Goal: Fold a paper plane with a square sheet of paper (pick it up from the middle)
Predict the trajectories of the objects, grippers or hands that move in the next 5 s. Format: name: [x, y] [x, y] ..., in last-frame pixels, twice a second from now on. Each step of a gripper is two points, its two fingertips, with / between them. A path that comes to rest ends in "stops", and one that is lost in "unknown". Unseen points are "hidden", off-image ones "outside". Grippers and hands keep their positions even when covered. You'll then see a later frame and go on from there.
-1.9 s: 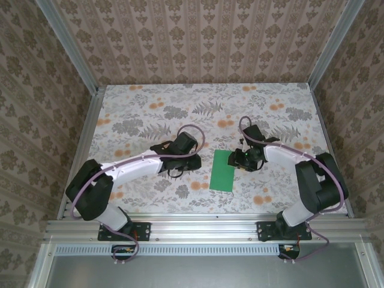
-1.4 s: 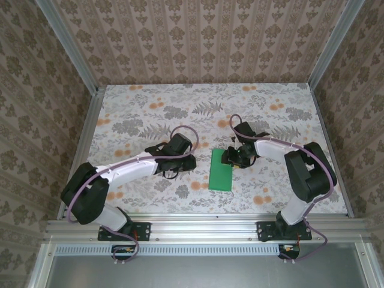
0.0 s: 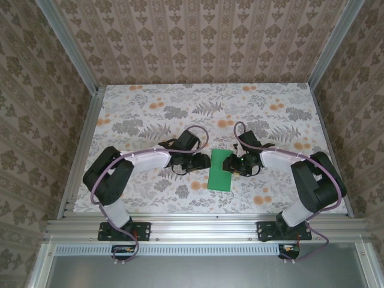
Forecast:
robot's left gripper: [199, 168]/[208, 166] [205, 170]/[213, 168] [208, 172]/[216, 170] [210, 173]/[218, 171] [211, 172]/[218, 170] [212, 168]/[219, 166] [215, 165]/[215, 165] [212, 165]/[212, 165] [210, 165]/[210, 164] stops
robot's right gripper: [224, 170]/[231, 172] [224, 169]/[231, 172] [224, 169]/[231, 172] [224, 169]/[231, 172] [224, 169]/[231, 172] [225, 169]/[231, 172] [226, 168]/[234, 171] [227, 175]/[235, 174] [226, 179]/[235, 180] [215, 177]/[223, 180] [220, 172]/[229, 174]

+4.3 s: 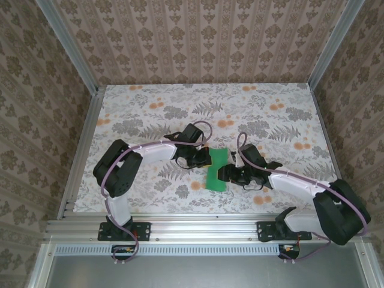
robot's left gripper: [210, 165]/[210, 164] [208, 164]/[208, 164] [211, 161]/[211, 161] [212, 162]/[212, 162] [212, 162]/[212, 162] [212, 163]/[212, 163] [195, 160]/[207, 157] [200, 171]/[202, 171] [209, 177]/[210, 177] [209, 180]/[209, 180] [208, 180]/[209, 180]
robot's right gripper: [218, 177]/[226, 179] [215, 176]/[223, 179] [219, 178]/[230, 176] [205, 185]/[217, 177] [209, 182]/[218, 176] [214, 178]/[215, 178] [217, 176]/[217, 175] [218, 177]/[218, 177] [218, 177]/[219, 177] [221, 178]/[222, 178] [221, 175]/[223, 174]

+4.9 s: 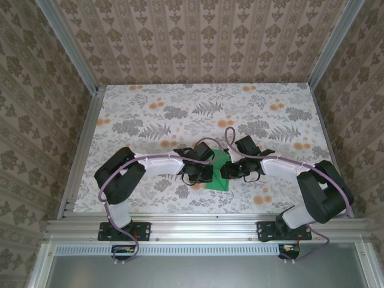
robot's left gripper: [209, 180]/[209, 180] [208, 180]/[209, 180] [208, 180]/[209, 180] [208, 180]/[209, 180] [208, 180]/[209, 180] [208, 181]/[208, 181] [208, 181]/[209, 180] [208, 181]/[209, 181] [209, 174]/[212, 173] [211, 165]/[214, 164] [212, 169]/[215, 168]

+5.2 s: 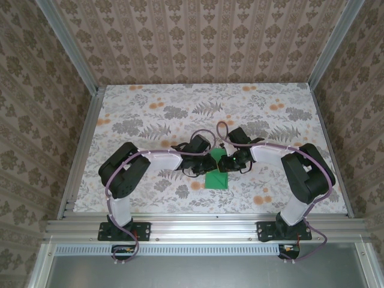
robot's left gripper: [212, 169]/[215, 168] [212, 169]/[215, 168] [212, 169]/[215, 167] [214, 169]/[218, 168] [201, 173]/[205, 172] [199, 178]/[202, 178] [202, 177]/[204, 177] [203, 180]/[205, 180] stops
robot's right gripper: [220, 170]/[224, 169] [220, 173]/[227, 173] [224, 173]/[226, 173] [225, 174]/[226, 174] [225, 174]/[225, 174] [218, 173]/[218, 173] [213, 171]/[213, 171] [215, 175]/[215, 175] [219, 171]/[219, 171] [220, 169]/[221, 169] [221, 169]/[222, 168]

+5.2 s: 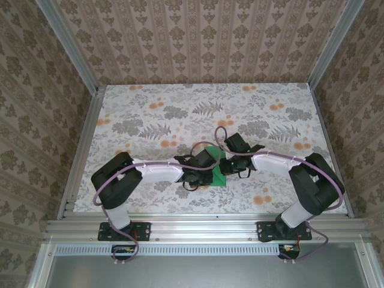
robot's left gripper: [207, 181]/[208, 181] [207, 181]/[208, 181] [207, 181]/[208, 181] [206, 181]/[208, 181] [205, 163]/[208, 162] [210, 165]/[213, 164] [213, 164]/[216, 162] [211, 166]/[213, 165] stops
robot's right gripper: [222, 169]/[223, 169] [223, 170]/[224, 170] [222, 170]/[223, 170] [221, 169]/[222, 169] [221, 169]/[222, 169] [220, 169]/[222, 169] [220, 169]/[222, 169] [219, 169]/[222, 169] [221, 167]/[224, 167] [215, 175]/[217, 175] [217, 179]/[219, 179]

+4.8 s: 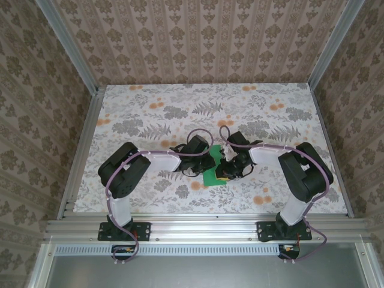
robot's left gripper: [211, 166]/[213, 165] [211, 166]/[213, 165] [212, 167]/[214, 166] [212, 167]/[214, 166] [212, 167]/[214, 166] [212, 167]/[215, 166] [211, 161]/[215, 160] [213, 170]/[216, 169] [208, 167]/[211, 166] [199, 163]/[202, 162] [203, 158]/[206, 157]
robot's right gripper: [216, 178]/[218, 178] [218, 179]/[221, 180] [220, 179]/[223, 180] [227, 182]/[229, 183] [226, 176]/[227, 177] [221, 181]/[223, 181] stops

